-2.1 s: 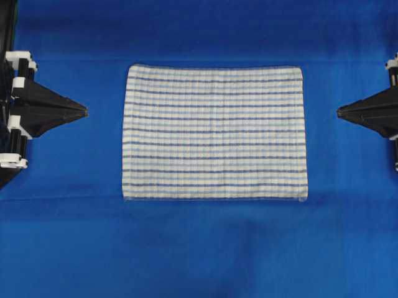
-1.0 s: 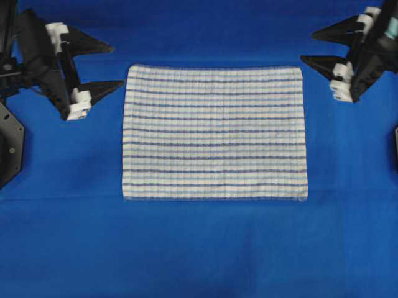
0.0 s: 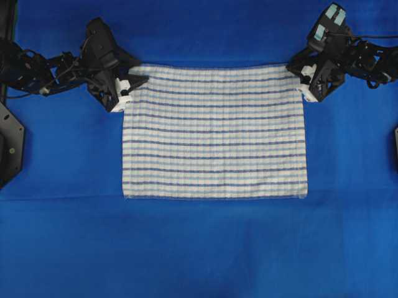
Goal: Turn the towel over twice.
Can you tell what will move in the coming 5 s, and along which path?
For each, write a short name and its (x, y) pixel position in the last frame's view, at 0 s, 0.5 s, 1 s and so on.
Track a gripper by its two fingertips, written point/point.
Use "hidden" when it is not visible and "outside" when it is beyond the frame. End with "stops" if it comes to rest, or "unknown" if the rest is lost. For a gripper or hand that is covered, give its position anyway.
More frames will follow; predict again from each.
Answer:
blue-striped white towel: (215, 132) (213, 118) (213, 91) (217, 66) (221, 42) (222, 55) (216, 105) (212, 124) (211, 134) (211, 138) (211, 138)
robot's left gripper: (136, 62)/(143, 77) (140, 66)/(142, 68) (135, 6)/(137, 9) outside outside (141, 54)/(142, 59) (138, 138)/(138, 142) (136, 179)/(135, 183) (139, 174)/(136, 191) (137, 149)/(130, 188) (129, 82)/(133, 122)
robot's right gripper: (288, 73)/(300, 55) (292, 65)/(298, 55) (299, 21)/(307, 10) outside outside (313, 60)/(318, 46) (304, 134)/(306, 121) (298, 186)/(297, 172) (299, 191)/(299, 177) (293, 197)/(293, 160) (291, 114)/(302, 78)

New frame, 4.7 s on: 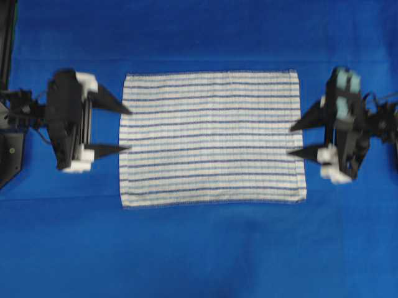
blue-striped white towel: (211, 138) (211, 138) (211, 137) (211, 137) (211, 136) (210, 116) (213, 64) (223, 22) (230, 13) (212, 65) (210, 91)
robot's left gripper: (134, 111)/(133, 152) (128, 77)/(133, 117) (128, 64)/(138, 98) (129, 64)/(141, 94) (131, 80)/(132, 82) (138, 56)/(139, 59) outside outside outside (113, 72)/(114, 76) (120, 132)/(120, 136)
robot's right gripper: (289, 161)/(292, 124) (291, 102)/(304, 67) (285, 81)/(303, 53) (285, 81)/(303, 56) (292, 74)/(298, 65) (297, 63)/(303, 54) (305, 1)/outside outside outside (319, 75)/(325, 60) (315, 138)/(318, 125)

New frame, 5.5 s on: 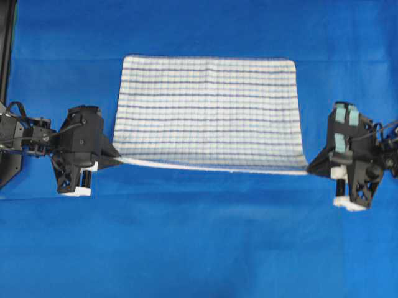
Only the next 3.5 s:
blue-striped white towel: (209, 116) (208, 121) (209, 127) stops
robot's left gripper: (125, 160)/(125, 164) (125, 160)/(124, 173) (131, 157)/(123, 195) (118, 113)/(113, 158) (65, 75)/(64, 122) (50, 90)/(49, 133) (54, 93)/(53, 134) (54, 93)/(53, 134)
robot's right gripper: (310, 177)/(311, 164) (305, 184)/(306, 171) (307, 190)/(309, 152) (314, 152)/(316, 107) (357, 103)/(369, 56) (365, 115)/(375, 73) (359, 122)/(367, 84) (358, 123)/(367, 85)

